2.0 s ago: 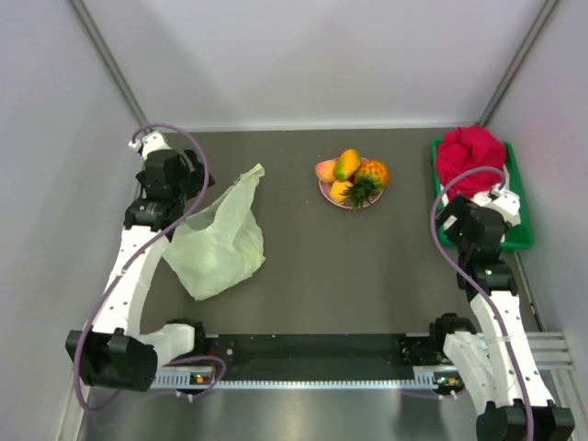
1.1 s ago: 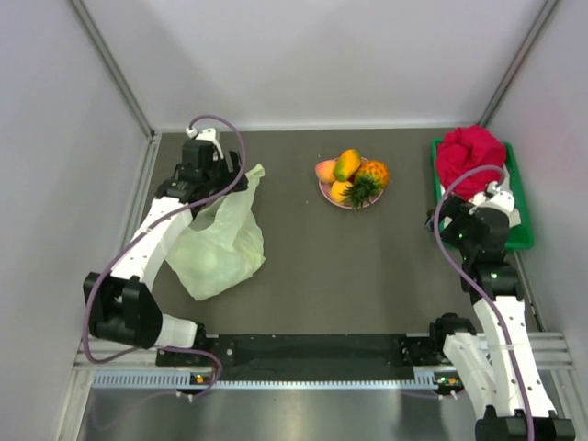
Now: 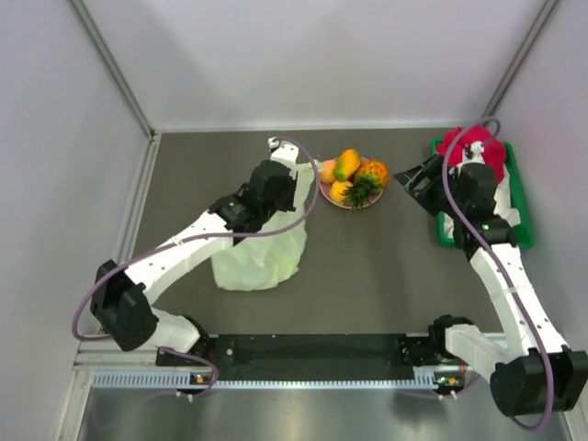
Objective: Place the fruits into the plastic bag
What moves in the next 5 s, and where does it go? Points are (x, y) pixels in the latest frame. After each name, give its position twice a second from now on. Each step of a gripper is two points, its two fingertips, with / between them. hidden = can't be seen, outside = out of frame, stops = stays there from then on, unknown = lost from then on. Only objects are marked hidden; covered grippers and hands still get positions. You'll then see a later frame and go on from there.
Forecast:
light green plastic bag: (266, 239) (278, 250) (277, 252) (273, 259) (276, 271) (298, 229) (311, 202) (320, 206) (319, 209) (307, 208) (292, 210)
robot's left gripper: (290, 191)/(290, 191) (326, 217)/(326, 217) (338, 225)/(338, 225) (334, 235)/(334, 235) (327, 234)/(329, 235) (247, 169)/(286, 170) (283, 181)/(312, 185) (286, 208)/(313, 213) (285, 228)/(302, 233) (286, 201)/(289, 202) (260, 174)/(262, 174)
robot's right gripper: (395, 176)/(411, 191) (372, 178)/(384, 196) (357, 193)/(370, 210) (323, 198)/(334, 207) (321, 206)/(324, 207) (299, 140)/(299, 140) (296, 177)/(296, 177) (317, 168)/(317, 168) (321, 173)/(321, 173) (335, 177)/(335, 177) (352, 197)/(352, 197)

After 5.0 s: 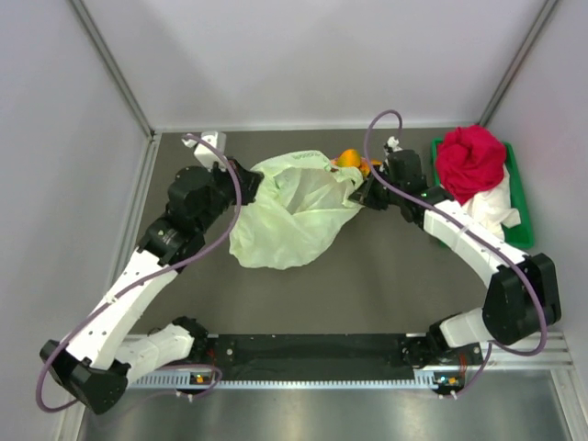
light green plastic bag: (292, 210) (300, 222) (300, 223) (300, 225) (300, 226) (299, 221) (298, 215) (296, 209) (296, 208) (281, 217) (275, 236)
robot's left gripper: (260, 174)/(261, 174) (274, 194)/(274, 194) (284, 195)/(284, 195) (288, 197)/(288, 197) (288, 197)/(288, 197) (261, 160)/(286, 165) (286, 180)/(312, 188) (289, 196)/(313, 202) (301, 194)/(302, 194) (272, 194)/(272, 194) (271, 209)/(271, 209)
robot's right gripper: (352, 197)/(352, 197) (351, 207)/(369, 208) (328, 198)/(341, 188) (294, 218)/(305, 206) (290, 215)/(292, 213) (291, 186)/(291, 186) (290, 194)/(290, 194) (289, 177)/(289, 177) (288, 178)/(288, 178) (301, 182)/(312, 189) (274, 219)/(285, 220)

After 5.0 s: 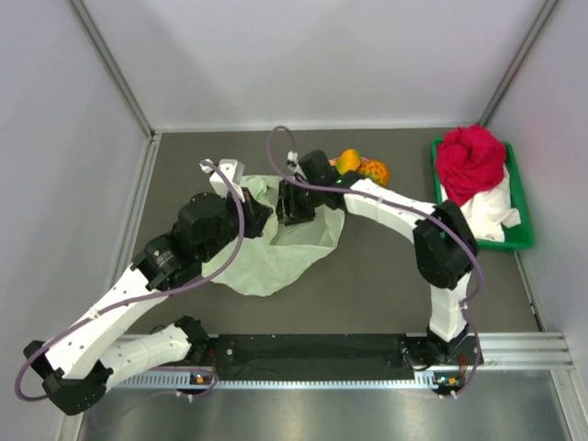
light green plastic bag: (275, 236) (272, 243) (286, 230) (305, 223) (298, 221) (275, 222) (245, 229) (253, 227) (267, 224) (275, 227) (278, 227)
robot's left gripper: (271, 209)/(271, 209) (243, 202)/(243, 202) (235, 200)/(235, 200) (277, 203)/(277, 203) (268, 200)/(268, 200) (219, 204)/(220, 204) (201, 203)/(201, 203) (225, 198)/(225, 198) (237, 192)/(237, 192) (249, 189)/(249, 189) (255, 189)/(256, 189)
robot's right gripper: (272, 224)/(284, 224) (298, 237)/(323, 231) (324, 221)/(351, 217) (309, 223)/(333, 219) (310, 209)/(332, 203) (322, 177)/(348, 172) (334, 179)/(363, 179) (335, 158)/(362, 163) (335, 149)/(361, 153) (344, 150)/(369, 155) (341, 157)/(365, 161)

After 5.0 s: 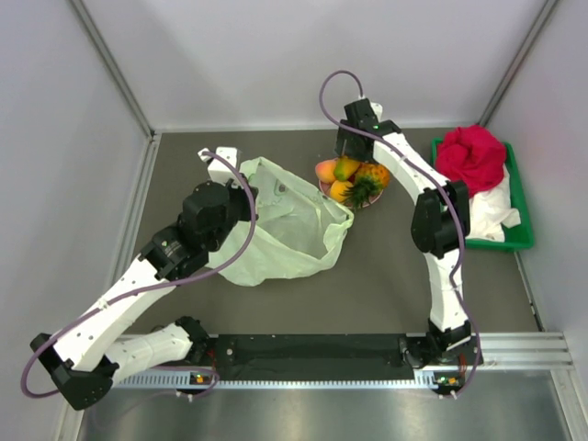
light green plastic bag: (278, 227) (278, 227) (278, 227) (279, 227) (279, 227) (280, 227) (279, 227) (275, 228) (272, 230) (271, 237) (269, 240)
yellow-green mango: (347, 164) (347, 164) (347, 165) (347, 165) (347, 157) (350, 159) (323, 198) (303, 210) (292, 227) (292, 251) (292, 251)
robot's right gripper: (341, 156)/(365, 161) (339, 156)/(362, 161) (339, 158)/(361, 162) (341, 158)/(359, 161) (341, 149)/(359, 153) (345, 146)/(364, 150) (321, 182)/(337, 182) (285, 211)/(301, 209) (273, 219)/(290, 215) (274, 252)/(289, 246) (276, 252)/(292, 245)

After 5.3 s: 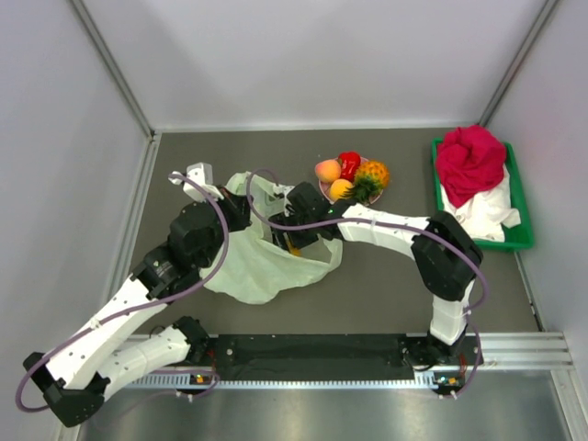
small pineapple: (368, 181) (368, 181) (368, 181) (368, 181) (368, 181) (368, 181) (368, 181) (368, 181) (367, 180) (370, 174) (375, 162)
robot's right gripper: (274, 253)/(291, 245) (263, 243)/(284, 234) (281, 217)/(302, 206) (354, 175)/(383, 179) (360, 169)/(386, 183) (359, 176)/(383, 193) (356, 186)/(379, 201) (356, 182)/(374, 195) (358, 185)/(370, 194) (365, 177)/(375, 184) (375, 172)/(384, 177)

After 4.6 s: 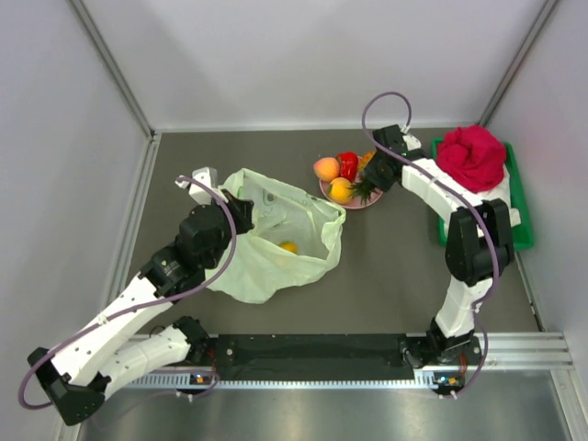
light green plastic bag: (273, 238) (273, 238) (274, 238) (272, 239) (269, 242) (268, 252) (270, 258) (279, 242) (285, 229) (274, 234) (270, 233)
yellow-green mango: (288, 252) (288, 252) (288, 252) (288, 252) (286, 252) (286, 256) (289, 259) (298, 251) (304, 242) hidden hidden
small pineapple: (370, 173) (375, 161) (373, 148) (320, 177) (292, 203) (285, 225) (286, 240) (297, 230) (305, 220) (292, 226) (283, 229)
robot's left gripper: (250, 202)/(250, 202) (251, 203)/(251, 203) (256, 204)/(256, 204) (252, 202)/(252, 201) (243, 208)/(243, 208) (247, 212)/(247, 212) (255, 208)/(255, 208) (244, 195)/(244, 195) (229, 197)/(229, 197) (216, 203)/(216, 203) (224, 208)/(224, 208)
robot's right gripper: (366, 177)/(375, 184) (378, 168)/(386, 174) (372, 157)/(381, 160) (326, 184)/(331, 182) (304, 215)/(306, 213) (284, 209)/(287, 208) (290, 259)/(294, 257) (296, 252)/(302, 249) (316, 222)/(325, 220) (295, 235)/(302, 233) (283, 231)/(301, 227)

